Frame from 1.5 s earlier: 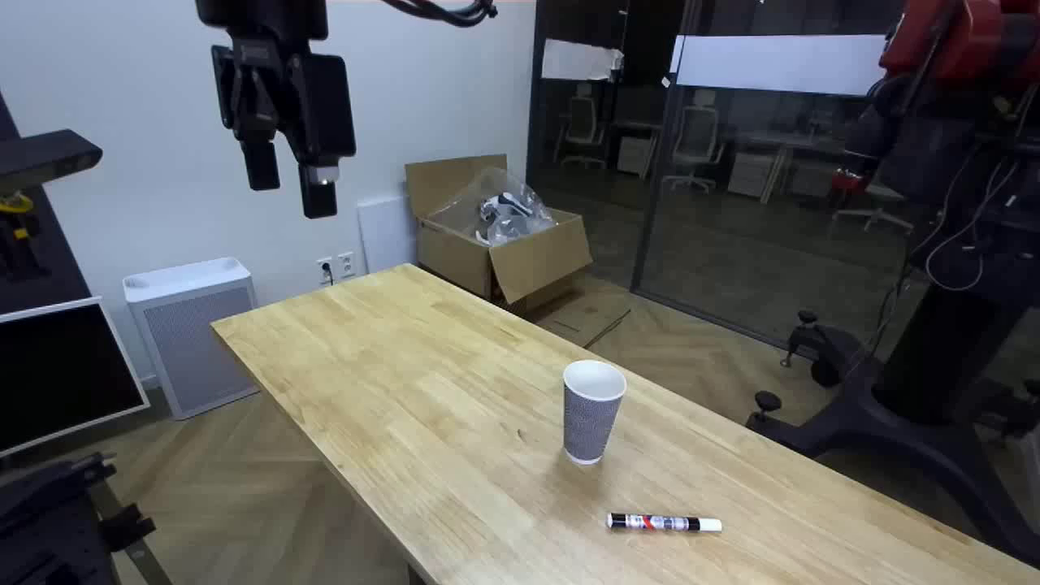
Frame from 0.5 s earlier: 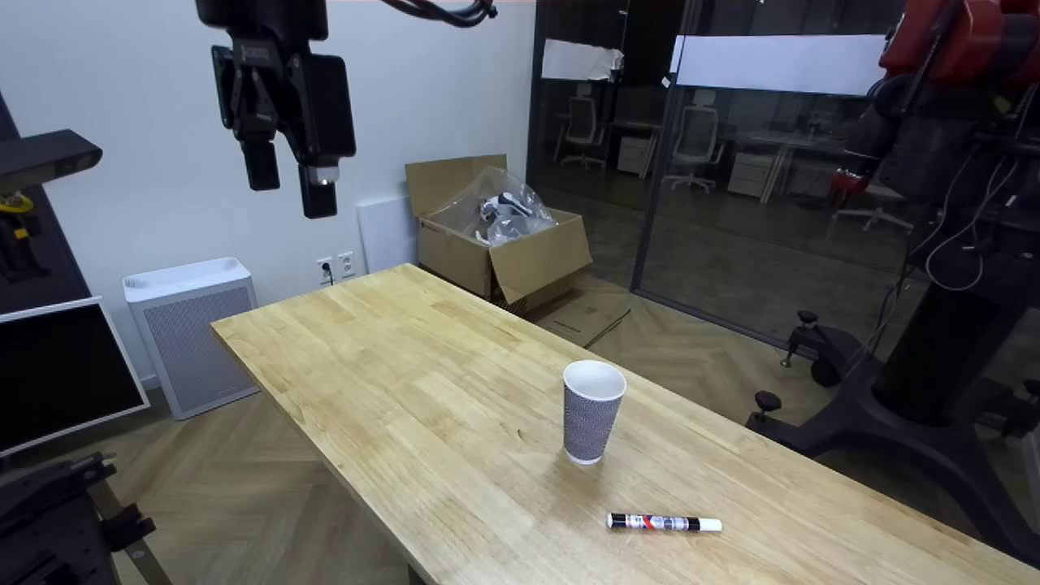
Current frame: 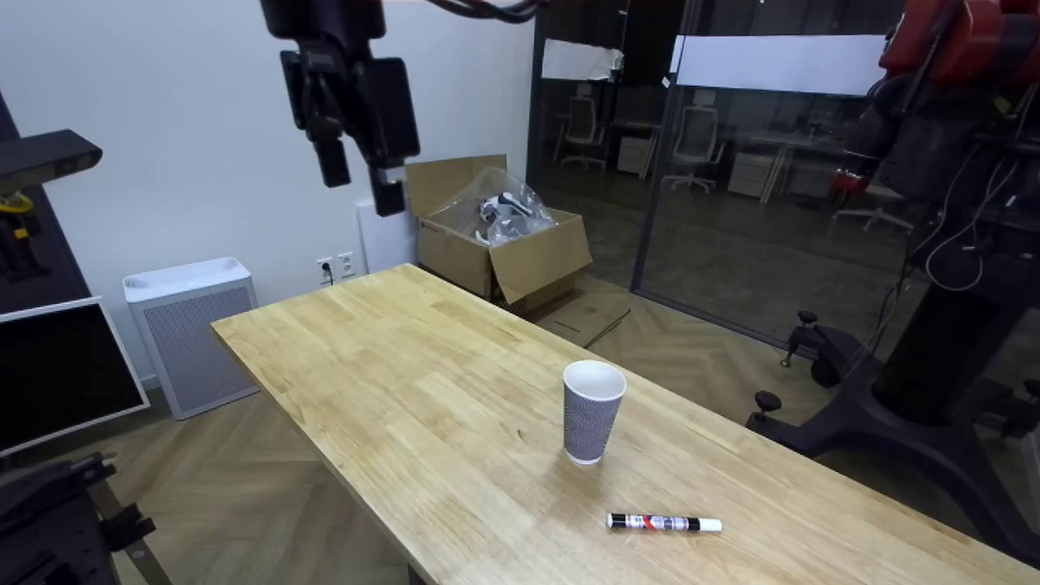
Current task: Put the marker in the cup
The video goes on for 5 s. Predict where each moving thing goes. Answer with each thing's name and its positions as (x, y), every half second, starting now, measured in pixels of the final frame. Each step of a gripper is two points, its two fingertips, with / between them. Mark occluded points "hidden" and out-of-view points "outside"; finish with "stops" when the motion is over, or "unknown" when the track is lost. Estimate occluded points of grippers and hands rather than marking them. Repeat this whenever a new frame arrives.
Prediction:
gripper: (389, 208)/(339, 183) (581, 312)/(529, 263) (586, 332)/(538, 280) (656, 411)/(617, 343) (677, 453)/(640, 390) (661, 445)/(628, 388) (666, 502)/(640, 433) (695, 560)/(667, 486) (697, 549)/(669, 485) stops

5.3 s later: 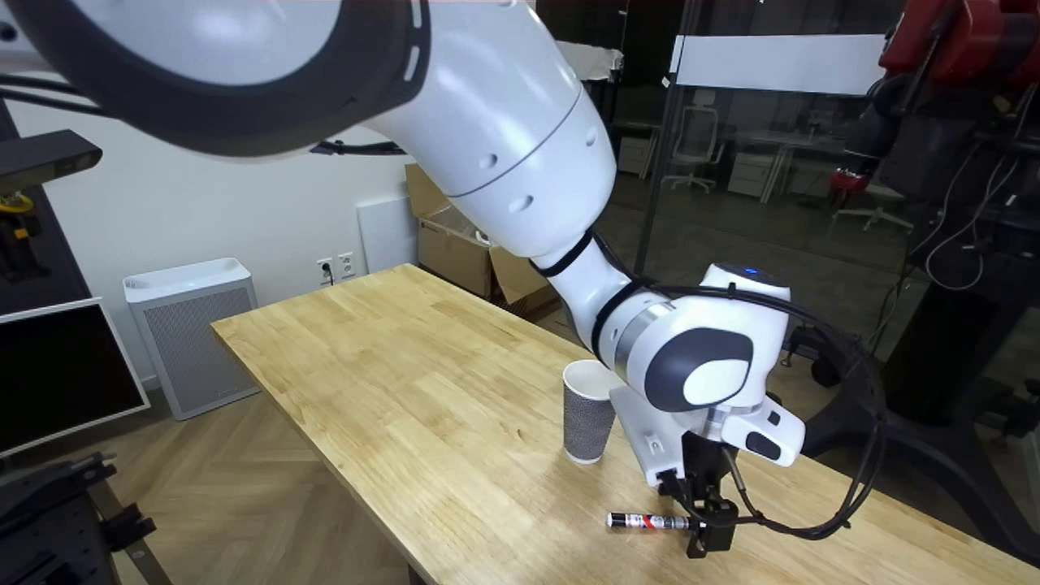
black and white marker: (665, 523) (664, 515) (674, 511) (702, 484) (708, 413) (692, 338) (680, 339) (667, 336) (650, 326) (636, 330) (632, 354)
gripper: (696, 554)/(668, 496) (687, 534)/(673, 504) (687, 523)/(682, 512) (733, 503)/(727, 492) (749, 411)/(741, 402) (719, 332)/(710, 326) (719, 335)/(711, 329) (687, 325)/(680, 320) (671, 302)/(665, 298) (655, 320)/(651, 314) (654, 339)/(649, 331)

